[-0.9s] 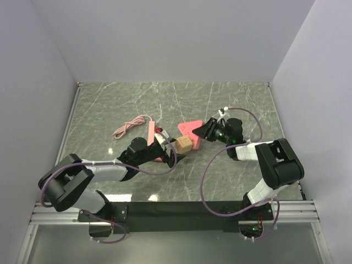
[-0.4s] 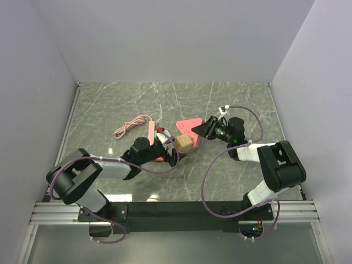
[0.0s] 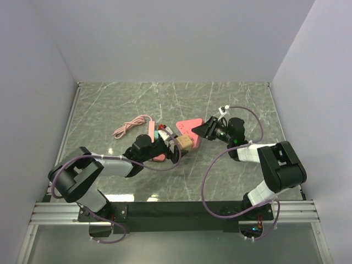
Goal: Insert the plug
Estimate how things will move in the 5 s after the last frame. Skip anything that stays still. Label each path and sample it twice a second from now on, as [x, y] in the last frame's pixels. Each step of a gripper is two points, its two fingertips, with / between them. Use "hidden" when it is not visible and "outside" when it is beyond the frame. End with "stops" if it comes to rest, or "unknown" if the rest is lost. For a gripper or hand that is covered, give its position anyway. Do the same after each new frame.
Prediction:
tan cube plug adapter: [184, 143] [184, 143] [184, 142] [186, 140] [187, 140] [192, 141] [196, 145] [197, 145] [197, 145] [199, 144] hidden
pink triangular power socket: [190, 131] [191, 131] [191, 131] [192, 130] [194, 130] [197, 131] [202, 137] [206, 140] [207, 140] [208, 140] [206, 142]
robot's left gripper: [178, 137]/[188, 151] [178, 137]/[189, 151] [178, 137]/[189, 149] [181, 140]/[188, 148] [181, 140]/[189, 148] [182, 139]/[191, 148] [185, 142]/[193, 151] [187, 145]/[194, 154] [188, 145]/[195, 154] [191, 143]/[198, 152] [188, 145]/[194, 155]
robot's right gripper: [192, 129]/[195, 130] [193, 129]/[196, 130] [193, 129]/[196, 129] [194, 128]/[197, 129] [194, 128]/[198, 128] [195, 129]/[199, 129] [197, 133]/[201, 134] [199, 136]/[203, 137] [199, 134]/[203, 135] [203, 132]/[208, 134] [201, 136]/[205, 138]

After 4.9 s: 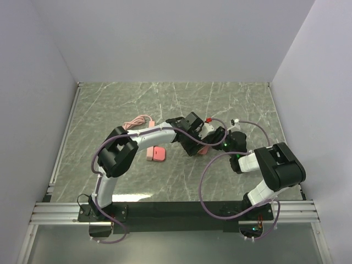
tan cube plug adapter: hidden hidden hidden hidden hidden [193, 150] [191, 145] [188, 154] [185, 154] [180, 153] [178, 152]
pink triangular power socket: [206, 142] [202, 145] [202, 146] [203, 147] [203, 147] [203, 147] [199, 142] [197, 148] [193, 147] [191, 148] [190, 149]
robot's left gripper: [189, 144]/[195, 154] [184, 147]/[190, 157] [187, 149]/[193, 158] [187, 151]/[193, 160] [190, 151]/[195, 160] [189, 147]/[199, 160] [184, 141]/[195, 154] [181, 128]/[194, 140] [173, 124]/[187, 135] [161, 121]/[177, 129] [125, 114]/[144, 113]
robot's right gripper: [201, 135]/[205, 137] [197, 139]/[200, 141] [197, 140]/[200, 142] [197, 141]/[200, 144] [198, 141]/[201, 144] [199, 144]/[203, 146] [196, 140]/[200, 141] [195, 145]/[199, 147] [193, 143]/[203, 146] [200, 138]/[212, 141] [214, 132]/[228, 135]

